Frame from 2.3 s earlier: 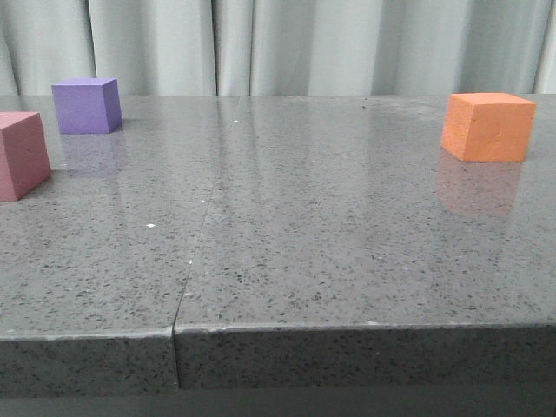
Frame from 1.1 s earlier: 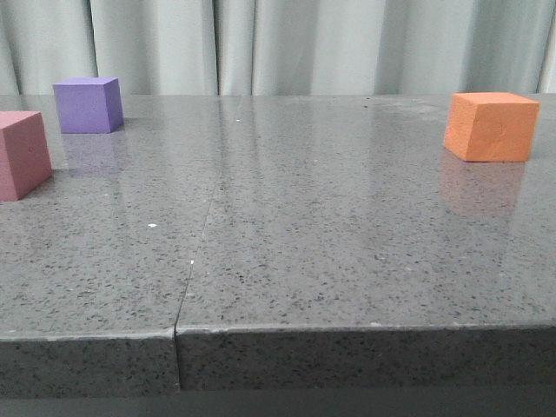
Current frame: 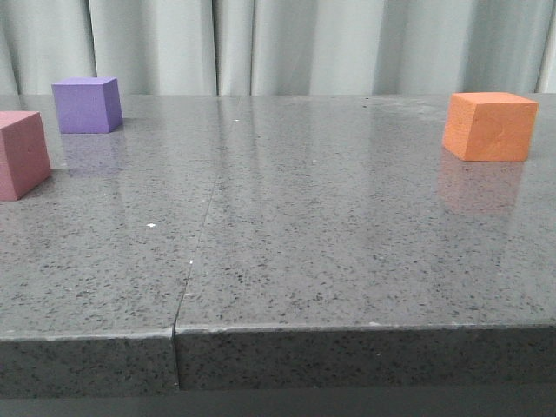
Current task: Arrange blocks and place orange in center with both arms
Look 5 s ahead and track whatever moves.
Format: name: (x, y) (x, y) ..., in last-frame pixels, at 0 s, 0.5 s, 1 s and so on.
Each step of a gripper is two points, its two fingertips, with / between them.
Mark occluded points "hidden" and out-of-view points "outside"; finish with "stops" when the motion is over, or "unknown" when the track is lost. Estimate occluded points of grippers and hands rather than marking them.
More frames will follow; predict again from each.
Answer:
orange block: (489, 127) (489, 127) (489, 127) (477, 115) (445, 86) (359, 93) (292, 114) (286, 125) stops
right gripper: outside outside outside (435, 116)/(519, 113) (408, 97)/(484, 91) (323, 103)/(392, 106) (256, 114)/(326, 131) (245, 92)/(320, 117) outside outside outside

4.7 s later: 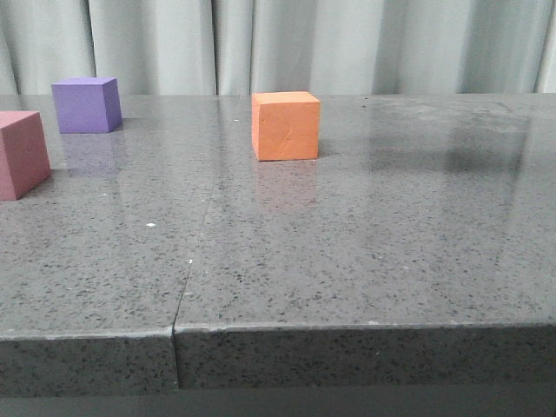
orange block: (286, 125) (286, 125) (286, 125) (286, 125) (286, 125) (286, 125) (286, 125) (286, 125) (286, 125) (286, 125) (289, 112)
left gripper: outside outside outside outside outside outside (219, 14)/(208, 24) (280, 91)/(268, 86) (283, 115)/(271, 105) (283, 123)/(273, 113) (285, 109)/(276, 101)

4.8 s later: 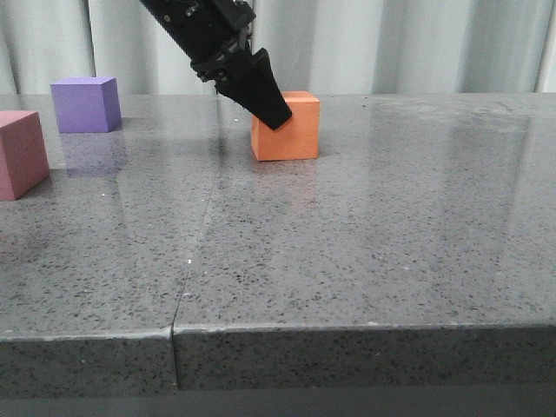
orange block: (286, 125) (294, 92) (232, 43) hidden hidden (58, 24) (53, 62) (49, 100) (46, 123) stops
left gripper: (282, 123)/(274, 114) (289, 88)/(280, 82) (241, 34)/(205, 29) outside outside outside outside outside (76, 94)/(6, 89) outside outside

